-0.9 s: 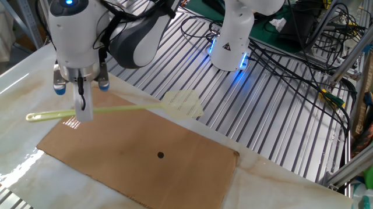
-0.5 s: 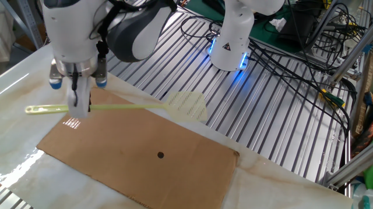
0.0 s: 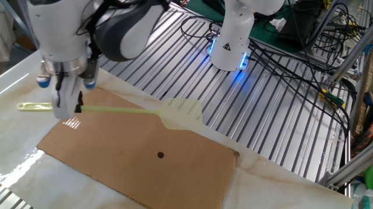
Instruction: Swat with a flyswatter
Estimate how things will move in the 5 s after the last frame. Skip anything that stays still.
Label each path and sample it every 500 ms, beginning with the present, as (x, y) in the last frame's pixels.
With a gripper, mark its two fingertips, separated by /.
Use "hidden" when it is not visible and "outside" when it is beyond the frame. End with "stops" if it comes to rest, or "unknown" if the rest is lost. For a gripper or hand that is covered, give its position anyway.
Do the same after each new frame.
light green flyswatter: (115, 109) (113, 116) (111, 123) (109, 129) (104, 131) (98, 134) (97, 137) (100, 136) (108, 134) (112, 132) (117, 130)
gripper: (80, 108)/(80, 110) (75, 110)/(74, 112) (74, 112)/(74, 114) (74, 123)/(73, 125) (72, 124)/(71, 126) (68, 125)/(67, 127) (66, 127)/(65, 129) (69, 129)/(68, 130) (74, 129)/(73, 130) (80, 128)/(80, 130) (85, 127)/(85, 128)

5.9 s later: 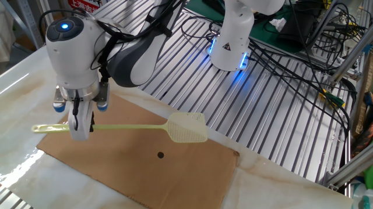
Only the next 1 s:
light green flyswatter: (125, 127) (126, 140) (126, 143)

